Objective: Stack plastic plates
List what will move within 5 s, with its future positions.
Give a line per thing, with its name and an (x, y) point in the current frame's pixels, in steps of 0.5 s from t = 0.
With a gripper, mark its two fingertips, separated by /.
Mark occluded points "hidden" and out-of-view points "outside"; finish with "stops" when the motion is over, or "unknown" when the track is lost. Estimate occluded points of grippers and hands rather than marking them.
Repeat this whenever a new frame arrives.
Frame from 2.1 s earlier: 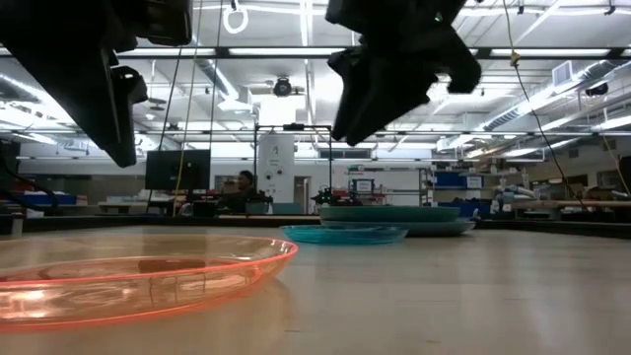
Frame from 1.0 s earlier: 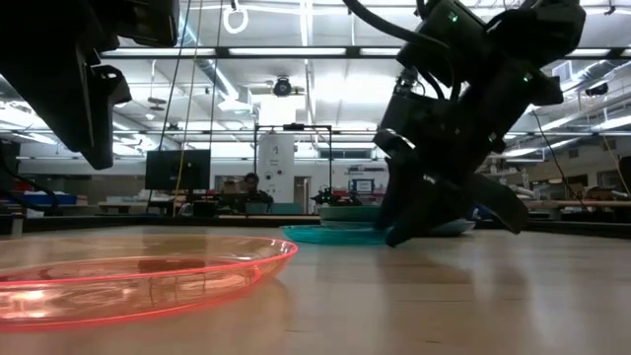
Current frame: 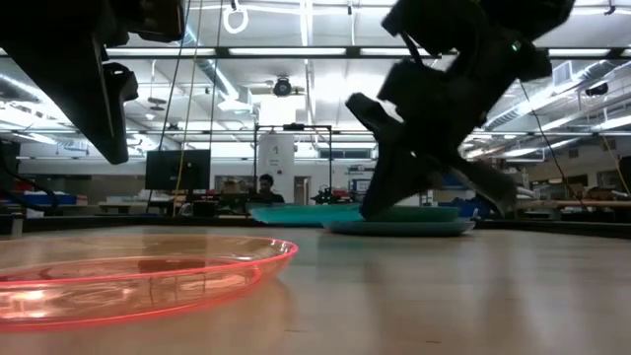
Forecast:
translucent teal plastic plate: (312, 214) (308, 186) (353, 200) hidden hidden hidden hidden hidden hidden hidden hidden
translucent orange plastic plate: (110, 280) (110, 280) (110, 280) (110, 280) (110, 280) (110, 280) (110, 280) (113, 279) (116, 276) (191, 259) (238, 228)
robot's left gripper: (120, 164)/(105, 145) (118, 163)/(104, 144) (119, 163)/(105, 144) (118, 164)/(103, 145) (123, 163)/(111, 144) (118, 163)/(107, 143) (107, 207)/(113, 195) (96, 249)/(101, 245) (144, 239)/(146, 239) (181, 233)/(181, 233) (223, 173)/(224, 173)
robot's right gripper: (362, 217)/(362, 217) (346, 190)/(346, 190) (366, 199)/(366, 199) (379, 199)/(379, 199) (386, 210)/(383, 207) (377, 181)/(371, 177) (380, 151)/(371, 154) (383, 124)/(371, 129) (394, 94)/(374, 100) (430, 146)/(411, 144) (436, 156)/(420, 154)

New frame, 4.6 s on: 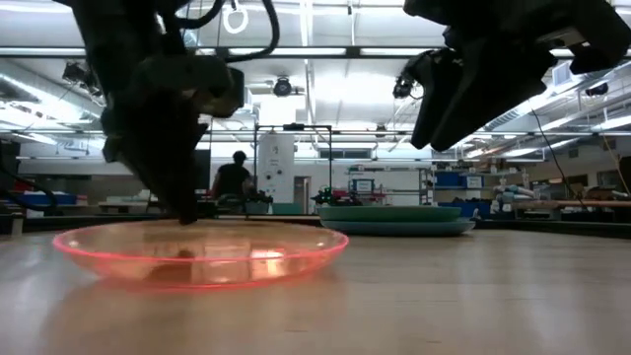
translucent orange plastic plate: (200, 253) (247, 222) (291, 209) (322, 201) (326, 196) (325, 193) (324, 189) (300, 213) (283, 232) stops
robot's left gripper: (190, 223)/(190, 223) (226, 171)/(227, 171) (251, 167)/(251, 167) (293, 151)/(293, 151) (306, 147)/(306, 147) (324, 115)/(324, 115) (324, 118)/(324, 118) (317, 133)/(318, 133) (276, 194)/(283, 192) (253, 223)/(262, 218) (251, 229)/(251, 229)
robot's right gripper: (434, 149)/(415, 148) (436, 156)/(421, 153) (445, 129)/(432, 131) (472, 130)/(460, 131) (479, 172)/(472, 171) (484, 135)/(476, 140) (504, 148)/(494, 150) (492, 144)/(486, 145) (488, 143)/(483, 145) (485, 145)/(480, 147) (483, 146)/(478, 148)

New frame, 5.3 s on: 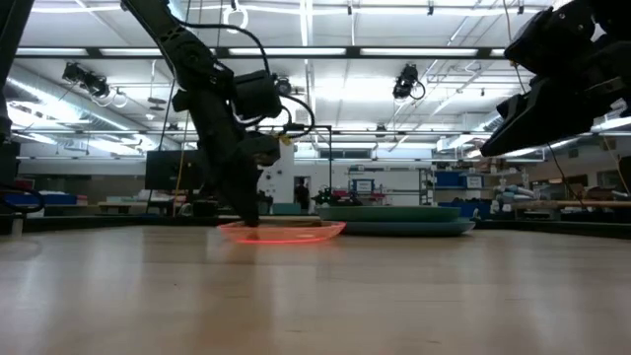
translucent orange plastic plate: (282, 232) (311, 212) (338, 150) (361, 156) (376, 181) (378, 191) hidden hidden hidden hidden hidden
robot's left gripper: (254, 225)/(254, 225) (281, 192)/(281, 192) (310, 141)/(310, 141) (331, 136)/(331, 136) (348, 173)/(348, 173) (346, 182)/(349, 180) (350, 164)/(358, 160) (345, 137)/(349, 131) (292, 112)/(291, 100) (218, 104)/(207, 87) (163, 114)/(144, 97)
robot's right gripper: (485, 153)/(480, 154) (488, 177)/(483, 177) (502, 165)/(498, 166) (501, 162)/(498, 164) (495, 152)/(491, 154) (498, 148)/(494, 151) (503, 150)/(498, 153) (468, 106)/(466, 110) (450, 46)/(449, 49) (461, 50)/(460, 52) (471, 76)/(470, 79)

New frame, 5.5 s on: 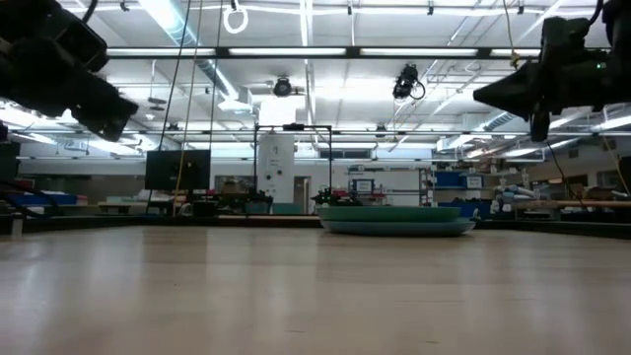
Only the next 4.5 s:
robot's left gripper: (135, 114)/(113, 98) (127, 99)/(106, 84) (129, 92)/(109, 77) stops

